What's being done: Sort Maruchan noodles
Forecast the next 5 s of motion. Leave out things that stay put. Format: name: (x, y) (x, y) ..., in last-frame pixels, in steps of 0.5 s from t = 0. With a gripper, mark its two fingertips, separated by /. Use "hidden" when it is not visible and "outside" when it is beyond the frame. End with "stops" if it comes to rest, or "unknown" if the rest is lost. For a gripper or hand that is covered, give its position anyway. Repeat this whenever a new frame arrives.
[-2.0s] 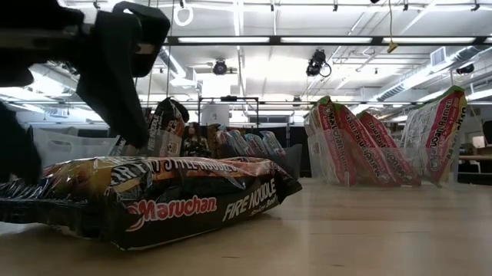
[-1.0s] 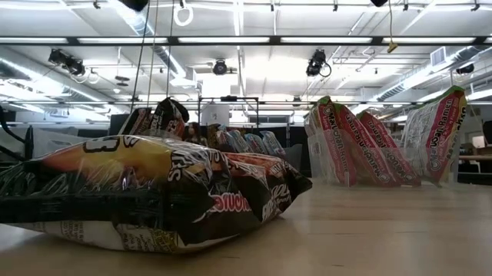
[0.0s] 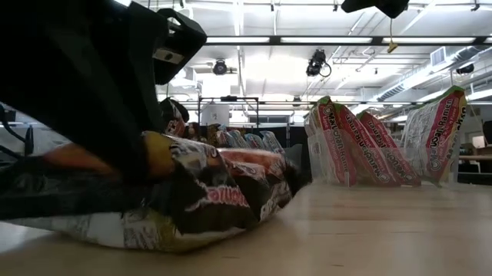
black Maruchan Fire Noodle packet: (145, 193) (123, 74) (106, 51) (98, 63) (117, 113) (88, 130) (69, 140) (72, 145) (80, 150) (85, 153) (85, 153)
robot's left gripper: (143, 168)/(121, 173) (139, 27)/(139, 26) (108, 2)/(108, 2) (113, 40)/(113, 40) (133, 87)/(133, 87) (106, 105)/(106, 105) (65, 112)/(68, 112) (55, 111)/(64, 109) (66, 57)/(77, 50) outside (136, 66)/(142, 57)
robot's right gripper: outside/(346, 13) outside outside outside outside outside outside (301, 18)/(300, 27) (397, 14)/(383, 27) outside outside

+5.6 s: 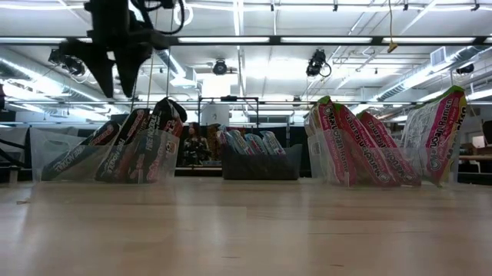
black Maruchan Fire Noodle packet: (85, 153) (98, 140) (112, 128) (118, 126) (111, 137) (105, 148) stops
black Maruchan Fire Noodle packet: hidden hidden hidden hidden hidden hidden (458, 195) (338, 188) (186, 189) (155, 190) (160, 173)
clear plastic bin: (104, 156) (105, 156) (106, 156) (108, 156) (113, 156) (118, 156) stops
black Maruchan Fire Noodle packet: (125, 146) (125, 146) (126, 146) (129, 146) (133, 147) (138, 147) (138, 147) (138, 147) (138, 147) (138, 147) hidden
black Maruchan Fire Noodle packet: (158, 140) (158, 140) (159, 140) (162, 140) (166, 140) (171, 140) stops
robot's left gripper: (109, 97)/(127, 96) (108, 134)/(126, 133) (112, 137)/(114, 137) (125, 102)/(125, 101) (129, 125)/(134, 122) (117, 79)/(129, 69) (152, 28)/(158, 12) (125, 20)/outside (115, 94)/(56, 62) (166, 152)/(114, 183) (169, 173)/(164, 178)
robot's right gripper: outside outside outside outside outside outside (465, 147)/(402, 152) outside/(427, 175) (340, 115)/(312, 121) (387, 127)/(355, 134) (455, 107)/(412, 120)

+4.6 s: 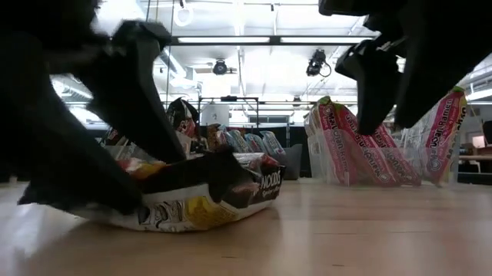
black Maruchan Fire Noodle packet: (155, 190) (161, 169) (127, 130) (92, 91) (89, 136) (86, 140) stops
robot's left gripper: (181, 159)/(141, 195) (164, 154)/(163, 155) outside (107, 71)/(109, 70) (108, 114)/(114, 112) (81, 96)/(97, 90) (134, 11)/(134, 8) outside (108, 16)/(107, 14) (107, 11)/(105, 8) (97, 44)/(94, 41)
robot's right gripper: (399, 129)/(364, 136) (463, 85)/(422, 101) (406, 22)/(391, 35) (399, 31)/(383, 39) (417, 67)/(396, 68) outside/(350, 11) outside outside (339, 18)/(339, 21) (367, 33)/(366, 36) (363, 62)/(362, 64)

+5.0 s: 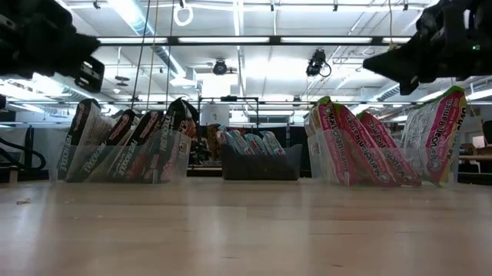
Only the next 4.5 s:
robot's left gripper: (97, 44)/(94, 41) (103, 52)/(100, 50) (103, 46)/(100, 45) (103, 46)/(100, 44) (103, 46)/(100, 44) (109, 47)/(106, 46) (116, 53)/(114, 52) stops
robot's right gripper: (363, 62)/(362, 64) (356, 90)/(356, 91) (361, 112)/(359, 112) (363, 42)/(361, 44) (393, 53)/(390, 56) (383, 71)/(381, 72) (380, 77)/(379, 78) stops

